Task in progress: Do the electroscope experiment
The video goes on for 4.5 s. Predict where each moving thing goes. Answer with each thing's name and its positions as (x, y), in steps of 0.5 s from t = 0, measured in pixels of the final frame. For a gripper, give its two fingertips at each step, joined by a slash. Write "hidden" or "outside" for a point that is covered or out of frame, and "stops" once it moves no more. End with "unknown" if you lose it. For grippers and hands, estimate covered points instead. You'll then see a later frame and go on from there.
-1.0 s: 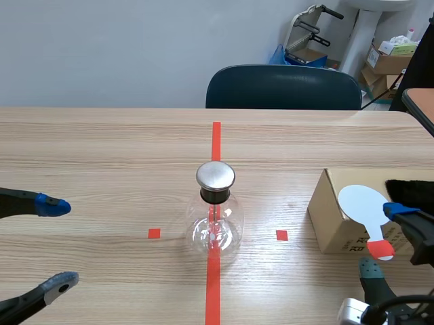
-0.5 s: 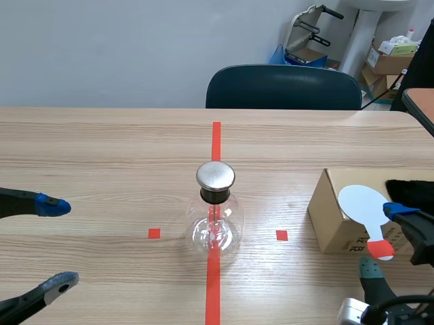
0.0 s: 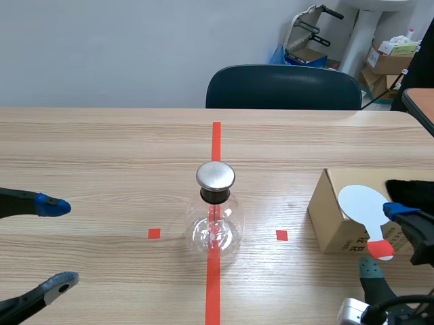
robot's left gripper: (69, 221)/(75, 278) (69, 221)/(75, 278) (69, 221)/(75, 278) (69, 221)/(75, 278) (67, 215)/(75, 269) (58, 160)/(92, 186) (44, 141)/(82, 166) (40, 159)/(91, 182) (53, 162)/(104, 186) (63, 168)/(111, 195)
robot's right gripper: (363, 256)/(391, 208) (363, 256)/(392, 208) (364, 256)/(392, 207) (363, 256)/(391, 208) (363, 256)/(391, 208) (365, 315)/(398, 262) outside (325, 129)/(413, 79) (276, 103)/(350, 59) (277, 113)/(349, 68)

